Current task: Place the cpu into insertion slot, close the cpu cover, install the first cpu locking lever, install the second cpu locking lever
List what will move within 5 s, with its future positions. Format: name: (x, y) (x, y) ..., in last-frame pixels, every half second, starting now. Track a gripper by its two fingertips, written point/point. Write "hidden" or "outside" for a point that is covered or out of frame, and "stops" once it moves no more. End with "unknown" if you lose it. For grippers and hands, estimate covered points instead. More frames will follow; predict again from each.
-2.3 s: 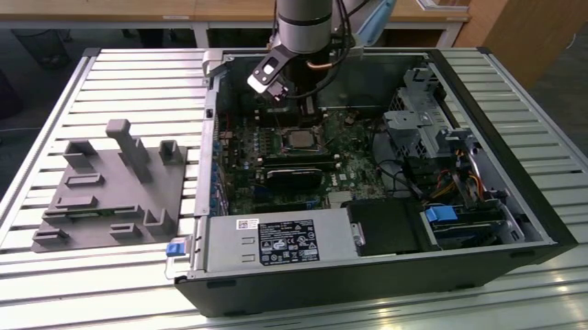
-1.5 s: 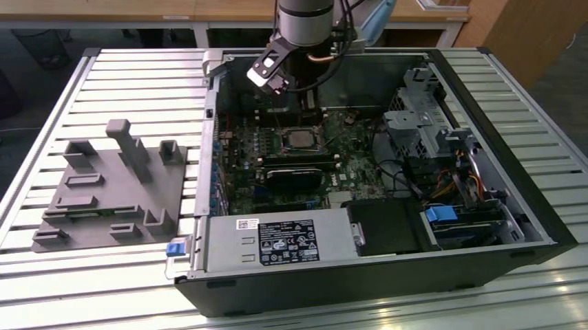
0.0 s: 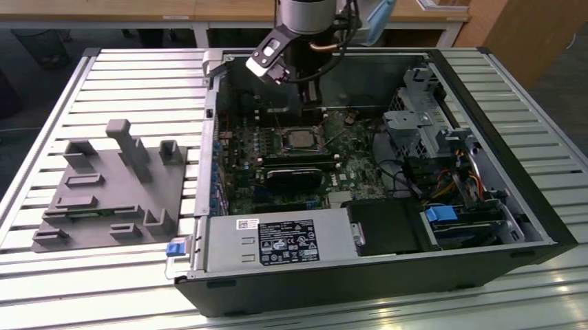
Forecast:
gripper: (307, 126)/(307, 125) (310, 127)/(310, 126) (315, 125)/(315, 124) (317, 124)/(317, 123) (324, 123)/(324, 122) (328, 123)/(328, 122) (332, 123)/(332, 122) (336, 123)/(335, 122) (339, 123)/(339, 122) stops

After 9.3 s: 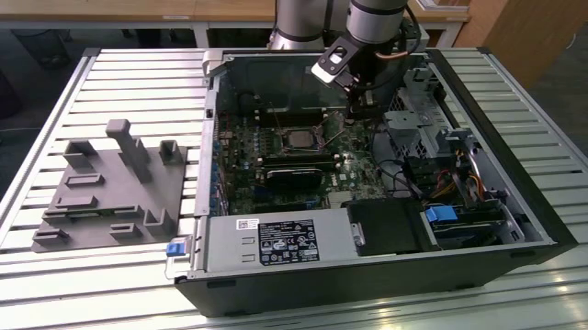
gripper: (351, 125)/(350, 124) (351, 125)/(350, 125) (351, 126)/(351, 125) (351, 127)/(350, 126) (350, 128)/(349, 127) (345, 128)/(345, 127) (342, 128)/(342, 128) (340, 129)/(339, 128) stops

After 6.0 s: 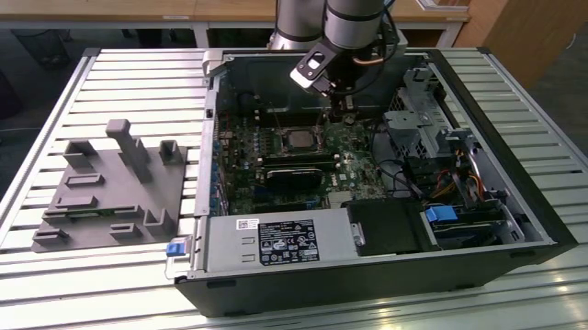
gripper: (335, 129)/(334, 128) (334, 129)/(334, 128) (333, 129)/(333, 128) (332, 129)/(332, 128) (330, 129)/(329, 129) (328, 130)/(328, 129) (326, 130)/(325, 129) (324, 130)/(324, 129) (323, 131)/(323, 130) stops

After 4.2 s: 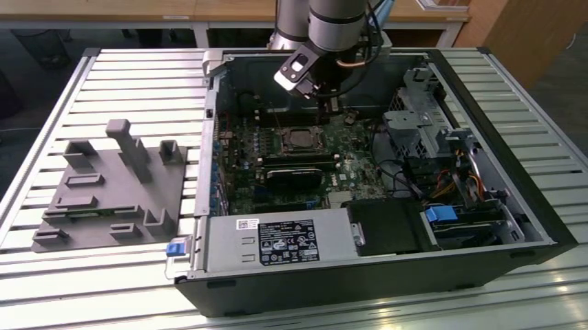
gripper: (323, 131)/(323, 130) (321, 131)/(321, 130) (318, 131)/(318, 131) (316, 132)/(316, 131) (315, 132)/(315, 131) (314, 132)/(314, 131) (313, 132)/(312, 131) (310, 132)/(310, 131) (308, 132)/(308, 131) stops

